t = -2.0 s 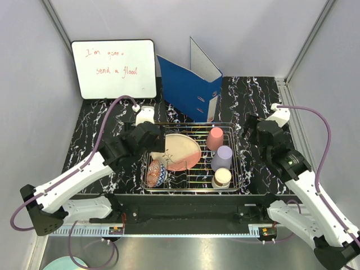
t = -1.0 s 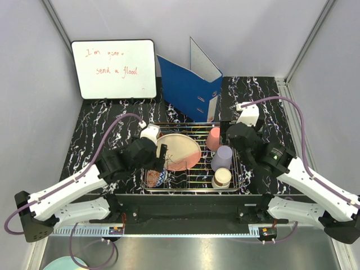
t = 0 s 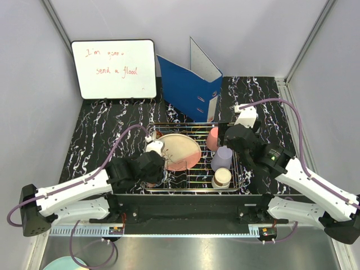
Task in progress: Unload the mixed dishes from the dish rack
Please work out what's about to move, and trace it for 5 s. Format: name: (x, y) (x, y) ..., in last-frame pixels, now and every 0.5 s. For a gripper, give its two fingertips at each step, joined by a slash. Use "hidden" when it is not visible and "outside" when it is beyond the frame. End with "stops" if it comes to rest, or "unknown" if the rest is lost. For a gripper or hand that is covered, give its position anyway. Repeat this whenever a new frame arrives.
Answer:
red and blue patterned bowl: (157, 174) (157, 174) (153, 175) (152, 174) (153, 172) (152, 164) (153, 138) (159, 137) (173, 146) (176, 142) (179, 143)
robot's left gripper: (155, 174)/(163, 176) (163, 177)/(163, 177) (156, 176)/(156, 176) (156, 177)/(156, 177) (159, 179)/(159, 179) (157, 165)/(157, 165) (157, 149)/(157, 149) (162, 154)/(162, 154) (173, 164)/(173, 164) (176, 161)/(176, 161) (178, 161)/(178, 161)
robot's right gripper: (221, 132)/(243, 131) (221, 132)/(243, 131) (221, 132)/(243, 131) (220, 132)/(242, 132) (220, 134)/(242, 133) (220, 133)/(241, 133) (216, 131)/(238, 130) (204, 109)/(227, 106) (191, 127)/(211, 121) (185, 136)/(203, 130) (189, 140)/(193, 139)

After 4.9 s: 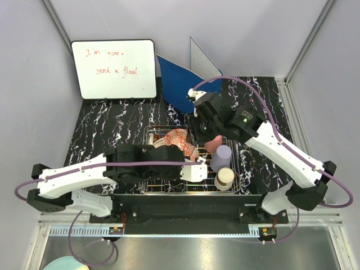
red and blue patterned bowl: (179, 143) (181, 141) (227, 101) (260, 77) (264, 81) (265, 89) (265, 92) stops
robot's left gripper: (178, 161)/(178, 161) (178, 148)/(179, 162) (138, 110)/(162, 127) (116, 121)/(141, 128) (115, 130)/(139, 134) (127, 134)/(151, 139) (134, 136)/(157, 141) (135, 136)/(159, 141) (160, 136)/(182, 144) (180, 142)/(200, 153) (196, 150)/(215, 162)
robot's right gripper: (188, 140)/(195, 138) (193, 138)/(193, 138) (230, 107)/(230, 107) (274, 88)/(274, 88) (278, 92)/(278, 92) (273, 100)/(273, 100) (271, 100)/(278, 108) (277, 66)/(286, 78) (228, 86)/(241, 94) (235, 125)/(249, 130) (231, 135)/(245, 140)

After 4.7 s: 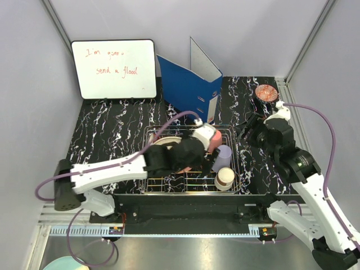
robot's left gripper: (195, 149)/(214, 161) (183, 142)/(203, 152) (160, 135)/(182, 142) (145, 138)/(167, 144) (139, 135)/(161, 141) (128, 120)/(151, 121) (129, 131)/(152, 133) (132, 135)/(153, 137) (132, 137)/(154, 139) (134, 138)/(155, 141) (135, 139)/(156, 142)
robot's right gripper: (236, 127)/(249, 132) (228, 141)/(241, 145) (228, 142)/(245, 143) (223, 119)/(246, 114) (233, 98)/(259, 93) (222, 103)/(247, 97) (221, 148)/(242, 145) (209, 154)/(230, 151) (211, 150)/(231, 148) (214, 150)/(235, 149) (217, 154)/(229, 153)

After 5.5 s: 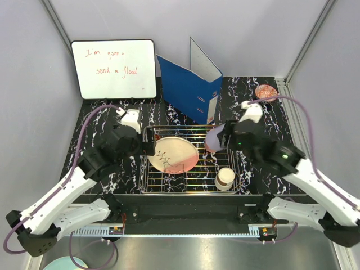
lavender cup: (218, 138) (202, 121) (191, 122) (191, 119) (192, 115) (184, 111) (164, 96) (140, 89) (112, 104) (93, 118) (94, 119)
robot's left gripper: (134, 139)/(155, 142) (150, 117)/(161, 125) (174, 116)/(178, 124) (164, 113)/(167, 124) (168, 117)/(170, 127) (171, 119)/(172, 129) (171, 126)/(171, 126) (131, 69)/(131, 69) (107, 106)/(108, 106) (100, 113)/(100, 113) (103, 119)/(103, 119)
robot's right gripper: (221, 135)/(235, 135) (209, 120)/(220, 119) (197, 116)/(204, 112) (202, 115)/(208, 110) (200, 111)/(208, 107) (194, 106)/(202, 102) (186, 109)/(192, 105) (202, 110)/(219, 112) (218, 115)/(237, 118) (214, 121)/(234, 124) (211, 123)/(231, 126)

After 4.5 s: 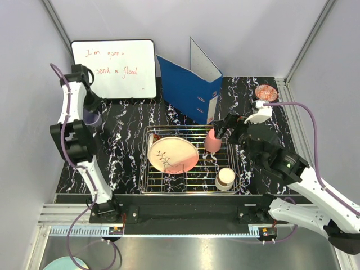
pink cup: (213, 141) (213, 141) (213, 141) (213, 141) (213, 141) (212, 141) (214, 133) (224, 112) (213, 110) (192, 112) (181, 113)
robot's left gripper: (100, 113)/(100, 113) (103, 119)/(103, 119) (96, 116)/(104, 109) (101, 92)/(112, 84) (118, 111)/(139, 105) (120, 115)/(141, 110) (121, 115)/(142, 110) (121, 112)/(141, 107) (165, 103)/(171, 106) (173, 109)/(174, 116) (180, 116)/(180, 119)
robot's right gripper: (214, 121)/(234, 124) (211, 123)/(231, 126) (211, 123)/(231, 126) (209, 121)/(231, 121) (205, 130)/(225, 129) (203, 133)/(222, 133) (209, 136)/(221, 136) (226, 107)/(239, 110) (224, 111)/(233, 112) (200, 110)/(205, 109) (188, 109)/(191, 109)

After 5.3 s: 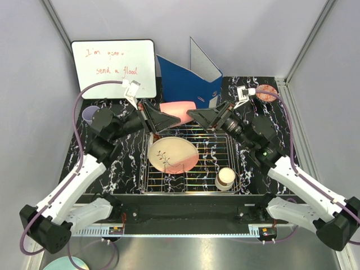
pink cup: (178, 114) (123, 78) (95, 93) (90, 99) (94, 115) (94, 117) hidden hidden (94, 118) stops
cream cup with brown band: (224, 179) (224, 179) (224, 179) (224, 179) (224, 179) (224, 179) (224, 179) (224, 179) (224, 179) (223, 179) (223, 170)
robot's left gripper: (180, 118)/(180, 118) (131, 79)/(132, 79) (101, 90)/(102, 89) (94, 97)/(95, 96) (98, 108)/(99, 107) (83, 98)/(99, 86) (127, 94)/(148, 89) (131, 113)/(151, 111) (134, 117)/(155, 116) stops
robot's right gripper: (189, 111)/(195, 110) (207, 110)/(223, 113) (214, 124)/(231, 127) (214, 128)/(232, 130) (211, 129)/(229, 131) (211, 129)/(229, 131) (214, 140)/(233, 143) (215, 165)/(236, 167) (217, 172)/(238, 174) (218, 174)/(232, 176) (221, 158)/(235, 160)

